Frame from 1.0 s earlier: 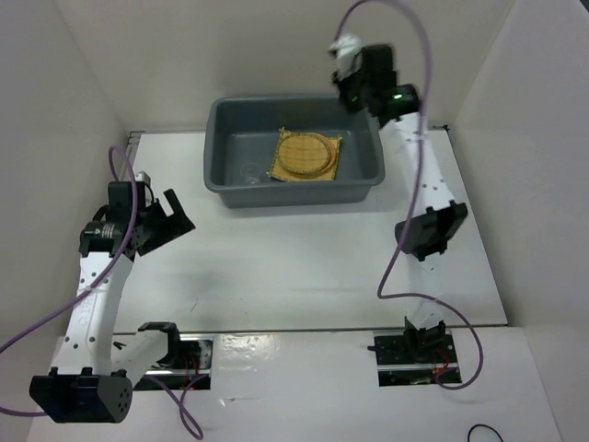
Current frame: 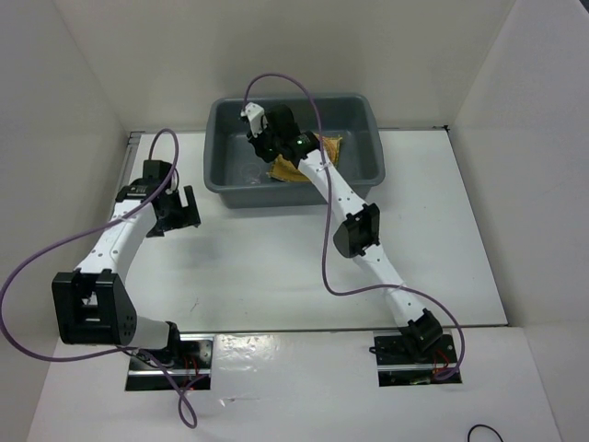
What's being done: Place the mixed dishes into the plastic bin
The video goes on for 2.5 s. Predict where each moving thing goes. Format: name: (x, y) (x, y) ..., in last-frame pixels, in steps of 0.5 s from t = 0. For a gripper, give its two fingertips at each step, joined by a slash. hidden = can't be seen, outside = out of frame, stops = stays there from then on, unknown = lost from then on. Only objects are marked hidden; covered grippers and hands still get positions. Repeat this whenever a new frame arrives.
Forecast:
robot's left gripper: (164, 233)/(195, 225) (165, 233)/(196, 225) (165, 234)/(196, 226) (163, 233)/(193, 224) (167, 202)/(197, 191) (186, 203)/(209, 191)
robot's right gripper: (256, 154)/(258, 152) (257, 165)/(258, 163) (256, 168)/(262, 162) (259, 135)/(279, 121) (422, 93)/(461, 91) (414, 224)/(450, 219)

